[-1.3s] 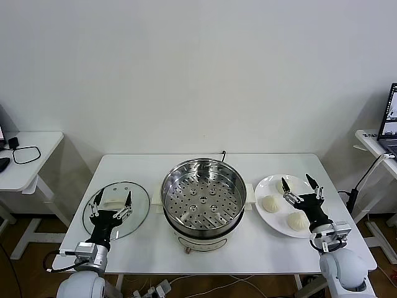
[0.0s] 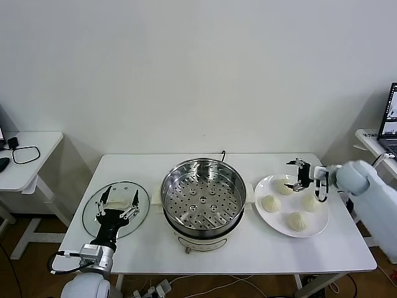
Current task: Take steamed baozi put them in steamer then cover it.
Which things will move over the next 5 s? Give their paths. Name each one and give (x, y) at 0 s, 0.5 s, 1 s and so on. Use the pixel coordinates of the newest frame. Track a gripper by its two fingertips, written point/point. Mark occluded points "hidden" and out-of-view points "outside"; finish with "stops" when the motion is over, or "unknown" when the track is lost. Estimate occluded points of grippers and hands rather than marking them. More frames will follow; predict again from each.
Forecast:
white steamed baozi: (285, 186) (285, 186) (285, 186) (285, 186) (285, 186) (285, 183) (283, 169) (260, 171) (237, 173) (214, 175) (200, 176)
robot's left gripper: (109, 186)/(137, 189) (105, 185)/(133, 189) (101, 185)/(129, 188) (101, 185)/(129, 188) (98, 184)/(127, 187) (98, 184)/(127, 187) (99, 183)/(128, 186) (85, 185)/(116, 188) (77, 186)/(108, 189) (72, 190)/(103, 192) (71, 191)/(101, 193)
robot's right gripper: (290, 166)/(290, 187) (292, 171)/(297, 190) (289, 176)/(295, 195) (287, 176)/(292, 195) (287, 178)/(292, 193) (289, 175)/(294, 190) (283, 149)/(291, 164) (246, 143)/(263, 154) (206, 158)/(226, 161) (194, 172)/(212, 173) (194, 176)/(212, 176)

